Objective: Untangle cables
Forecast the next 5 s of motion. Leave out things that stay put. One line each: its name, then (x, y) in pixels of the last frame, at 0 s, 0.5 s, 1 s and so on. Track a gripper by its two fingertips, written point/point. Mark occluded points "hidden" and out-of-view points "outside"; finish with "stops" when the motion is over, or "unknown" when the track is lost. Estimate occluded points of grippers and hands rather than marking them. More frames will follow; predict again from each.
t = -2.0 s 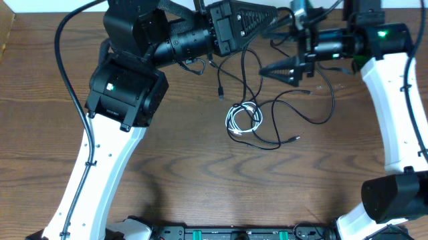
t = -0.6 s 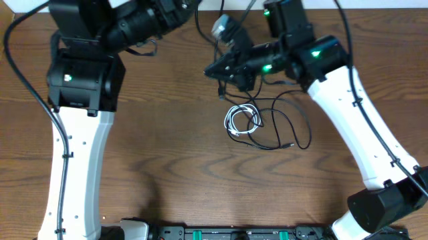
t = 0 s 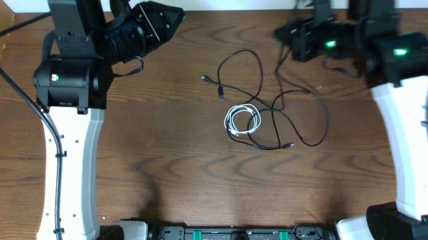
long black cable: (281, 100) (338, 101) (346, 111) (349, 113) (351, 110) (351, 110) (351, 110) (349, 107) (341, 95) (325, 80) (329, 94)
short black cable: (254, 103) (254, 103) (255, 103) (255, 103) (255, 103) (255, 103) (255, 103) (254, 102) (247, 95) (224, 84) (224, 105)
white cable: (242, 119) (245, 119) (248, 118) (249, 117) (249, 117) (249, 117) (249, 118) (247, 117) (239, 111) (223, 94) (222, 111)
robot's left gripper: (175, 18)/(181, 14) (168, 28)/(174, 25) (204, 46)/(211, 45) (263, 91)/(275, 98) (281, 106)/(294, 117) (276, 104)/(290, 116) (273, 107)/(280, 114) (274, 112)/(275, 112) (261, 62)/(262, 63) (235, 37)/(237, 38) (224, 84)/(225, 85)
robot's right gripper: (284, 28)/(284, 28) outside outside outside outside outside outside outside outside outside outside

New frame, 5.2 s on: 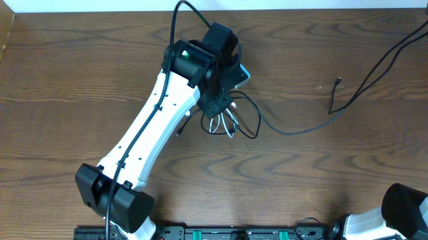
long black cable: (331, 100) (324, 92) (318, 88) (318, 89) (316, 92) (314, 93) (301, 87) (298, 83) (291, 72) (285, 89) (329, 108)
short black cable: (224, 113) (223, 111) (221, 109) (220, 109) (217, 107) (214, 105) stops
white cable: (221, 119) (215, 119) (208, 116) (205, 117) (201, 121) stops
robot's left gripper: (214, 104)/(215, 105) (186, 85)/(187, 85) (192, 83)/(193, 83) (171, 77)/(172, 78) (170, 93)/(171, 94) (163, 109)/(165, 109) (152, 94)/(153, 94) (137, 89)/(139, 90) (183, 38)/(185, 38) (242, 38)/(243, 38) (323, 30)/(324, 31)
robot's right gripper: outside (426, 5)/(426, 5) (425, 5)/(425, 5) (423, 6)/(423, 6) (421, 8)/(421, 8) (421, 8)/(421, 8) (421, 8)/(421, 8) (421, 9)/(421, 9) (388, 12)/(388, 12) (312, 32)/(312, 32) (358, 22)/(358, 22)

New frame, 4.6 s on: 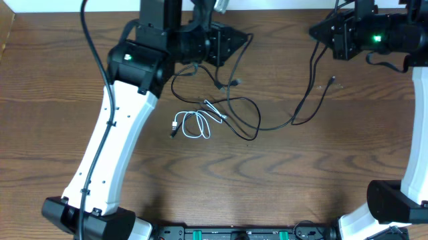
long black cable: (284, 93) (341, 112) (370, 122) (358, 119) (340, 117) (317, 122) (307, 123) (302, 123) stops
robot's left gripper: (248, 36)/(249, 36) (342, 41)/(343, 41) (357, 86)/(382, 101) (295, 83)/(320, 83) (254, 68)/(286, 69) (142, 51)/(179, 42) (131, 53)/(169, 43) (132, 54)/(169, 45) (130, 54)/(168, 46) stops
robot's right gripper: (312, 31)/(312, 31) (387, 22)/(387, 22) outside outside (405, 35)/(405, 35) (312, 57)/(312, 57) (277, 87)/(288, 83) (276, 103)/(294, 98) (270, 102)/(287, 96) (269, 98)/(295, 85) (267, 105)/(292, 92)

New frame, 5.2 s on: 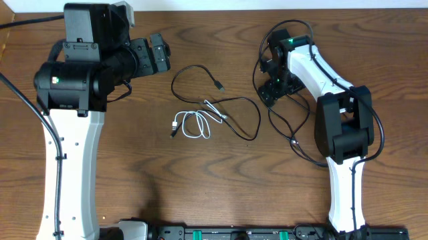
long black cable: (301, 123) (303, 130) (310, 130) (348, 123) (358, 127) (358, 127) (358, 126) (360, 125) (366, 121) (391, 119) (390, 115)
robot's right gripper: (268, 105)/(292, 92) (281, 102)/(286, 99) (314, 74)/(314, 74) (422, 55)/outside (359, 58)/(394, 64) (290, 81)/(316, 80) (278, 99)/(294, 102) (286, 100)/(290, 101) (330, 73)/(330, 73) outside outside

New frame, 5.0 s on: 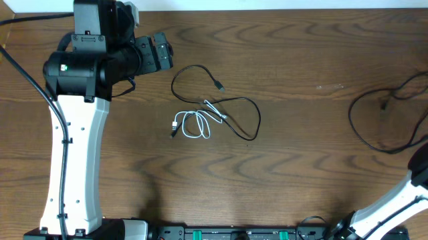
long black cable: (390, 115) (387, 110) (387, 110) (387, 110) (393, 111) (416, 114) (405, 113) (405, 115) (404, 114) (402, 111) (399, 107)
robot's right gripper: outside (387, 80)/(405, 91) (343, 101)/(361, 105) (342, 116)/(354, 119) (359, 111)/(359, 111) (424, 90)/(424, 90) outside outside outside outside (374, 43)/(398, 54)

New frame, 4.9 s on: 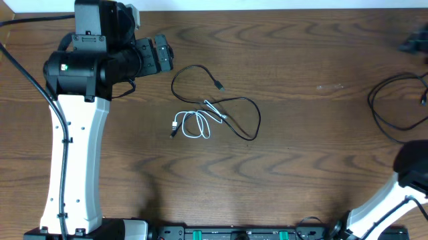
white cable: (199, 121) (199, 121) (199, 121) (199, 121) (199, 121) (199, 121) (199, 121) (199, 121) (199, 121) (200, 119) (202, 112)
robot's left gripper: (134, 59)/(171, 52) (135, 63)/(171, 56) (144, 85)/(178, 77) (168, 103)/(199, 97) (180, 110)/(200, 107) (191, 113)/(208, 111) (191, 119)/(207, 117) (192, 123)/(207, 120) (193, 121)/(206, 119) (203, 120)/(204, 120) (202, 88)/(203, 88)
robot's right gripper: (395, 44)/(419, 57) (307, 49)/(332, 51) (305, 54)/(333, 56) (311, 54)/(340, 56) (313, 56)/(345, 58) (314, 57)/(347, 59) (314, 57)/(347, 59) (314, 57)/(347, 59) (314, 57)/(347, 59) (314, 57)/(347, 59) (311, 57)/(344, 59)

